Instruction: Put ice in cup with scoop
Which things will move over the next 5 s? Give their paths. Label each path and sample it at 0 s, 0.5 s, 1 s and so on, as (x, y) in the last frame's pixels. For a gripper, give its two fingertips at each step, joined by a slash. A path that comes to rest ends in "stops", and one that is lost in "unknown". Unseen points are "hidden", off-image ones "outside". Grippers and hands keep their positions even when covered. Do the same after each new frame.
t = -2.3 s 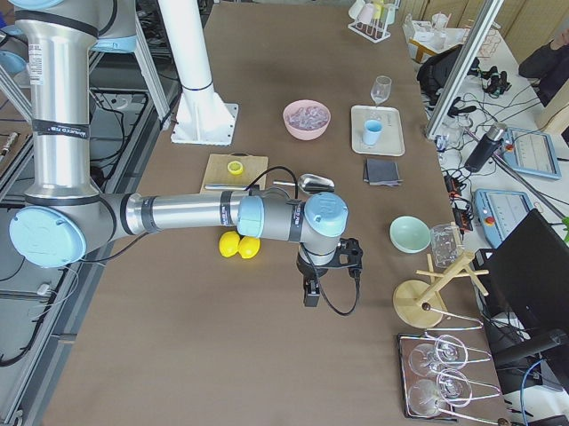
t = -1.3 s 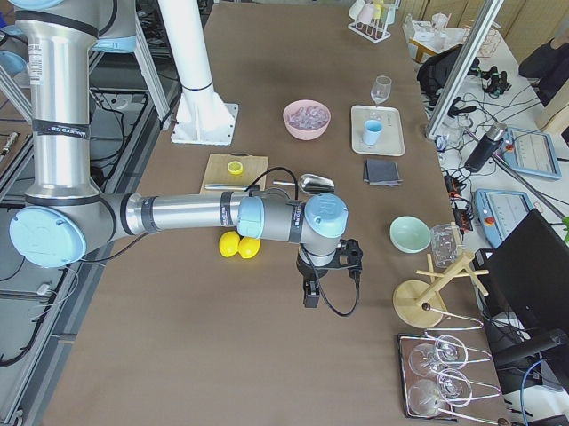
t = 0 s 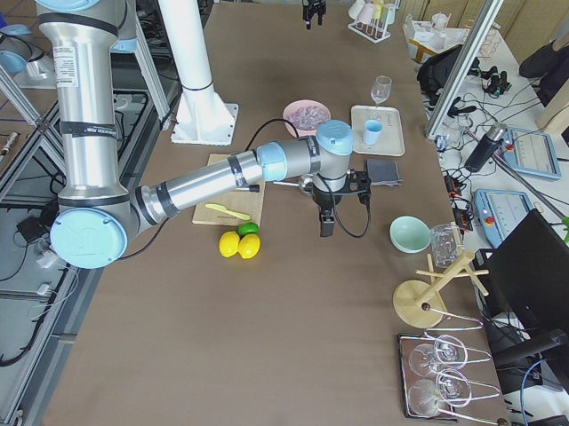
robot's left gripper: (319, 27)/(308, 31) (314, 46)/(300, 47) (305, 60)/(289, 59) (305, 72)/(288, 71) (309, 79)/(293, 78) (311, 87)/(294, 87) (314, 89)/(297, 88) (317, 90)/(300, 90) (321, 91)/(303, 91) stops
robot's right gripper: (321, 211)/(324, 236) (316, 182)/(316, 204) (299, 172)/(297, 191) (283, 172)/(282, 189) (278, 176)/(277, 192) (276, 177)/(276, 194) (276, 178)/(276, 194) (277, 179)/(277, 194) (277, 181)/(278, 193) (278, 186)/(278, 190) (285, 181)/(284, 185)

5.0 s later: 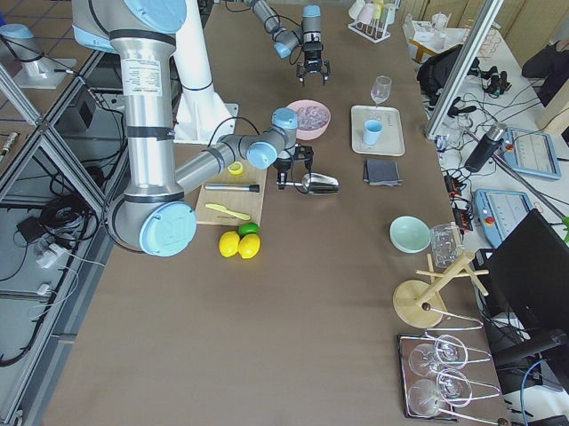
metal scoop: (314, 184) (318, 172) (323, 161) (319, 146) (309, 129) (298, 113) (287, 106) (288, 108) (290, 111) (293, 115) (298, 119)
robot's left gripper: (322, 88)/(304, 89) (320, 95)/(301, 96) (315, 103)/(296, 103) (312, 108)/(293, 108) stops
robot's right gripper: (283, 182)/(283, 187) (296, 173)/(297, 177) (298, 169)/(300, 173) (287, 153)/(290, 157) (282, 129)/(285, 132) (274, 115)/(278, 118) (268, 104)/(273, 107) (275, 103)/(279, 106) (276, 105)/(280, 108) (275, 110)/(279, 112) (279, 116)/(283, 118)

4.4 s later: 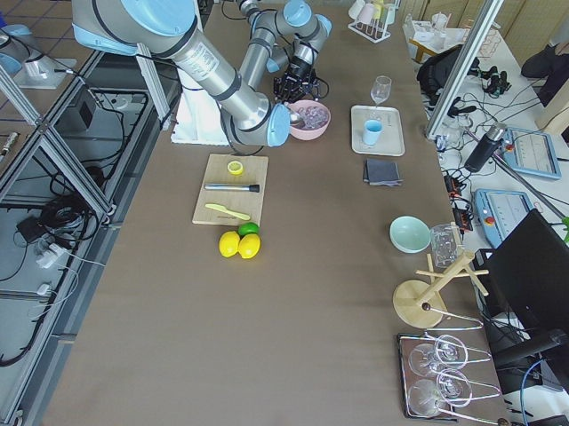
metal scoop: (293, 114) (297, 118) (300, 122) (301, 126) (301, 128) (301, 129) (301, 129) (300, 130) (300, 129) stops
robot's right gripper: (275, 109)/(279, 111) (278, 115)/(282, 117) (284, 124)/(288, 126) (285, 133)/(289, 135) (283, 141)/(288, 143) stops

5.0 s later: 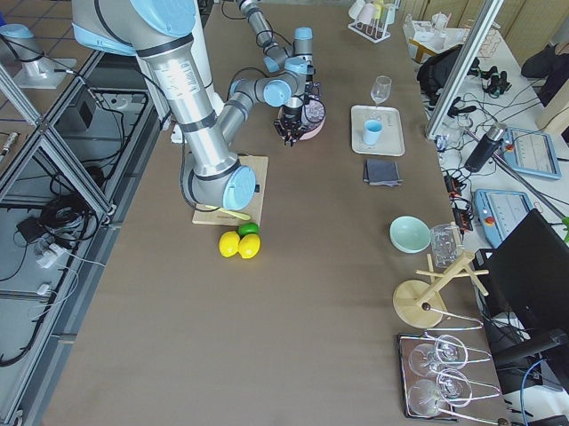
metal scoop: (299, 125) (298, 124) (296, 122) (295, 121) (297, 120) (299, 119) (303, 117) (311, 114) (318, 110) (325, 110) (334, 111)
robot's left gripper: (313, 109)/(295, 109) (313, 109)/(295, 109) (313, 109)/(295, 109) (313, 108)/(295, 109) (314, 107)/(296, 108) (316, 105)/(297, 106) (318, 102)/(299, 103) (320, 98)/(301, 100) (321, 93)/(303, 94) (321, 91)/(303, 92) (328, 84)/(310, 85)
robot's right gripper: (286, 144)/(290, 145) (284, 142)/(289, 143) (283, 139)/(288, 141) (281, 137)/(286, 139) (281, 137)/(286, 138) (285, 136)/(290, 137) (291, 135)/(296, 136) (298, 133)/(303, 135) (302, 132)/(307, 134) (305, 132)/(309, 135) (305, 125)/(309, 129)

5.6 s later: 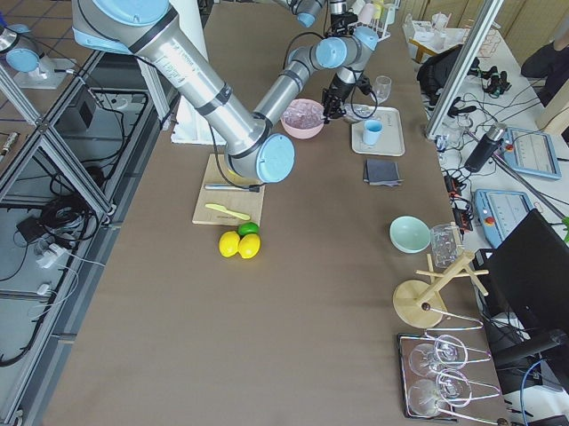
robot's left gripper: (346, 54)/(331, 58) (345, 26)/(335, 32) (335, 1)/(329, 9) outside outside outside stops
robot's right gripper: (321, 120)/(324, 124) (330, 116)/(331, 120) (328, 114)/(329, 118) (327, 106)/(327, 110) (324, 104)/(325, 108) (323, 101)/(323, 105) (322, 101)/(323, 105) (322, 101)/(323, 105) (322, 100)/(322, 104) (322, 100)/(322, 103) (318, 105)/(319, 108)

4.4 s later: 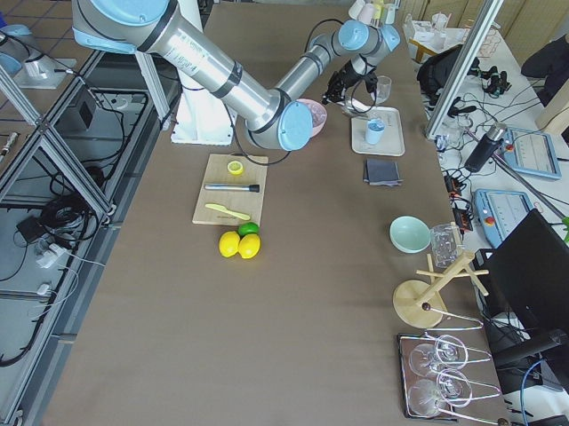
metal scoop: (352, 106) (348, 120) (344, 133) (339, 147) (333, 165) (327, 177) (319, 181) (312, 185) stops
robot's right gripper: (322, 100)/(322, 104) (319, 103)/(320, 107) (315, 122)/(316, 126) (302, 148)/(302, 152) (297, 166)/(296, 171) (292, 175)/(291, 179) (283, 181)/(282, 185) (279, 182)/(278, 186) (275, 179)/(275, 183) (275, 180)/(274, 185) (277, 183)/(277, 188)

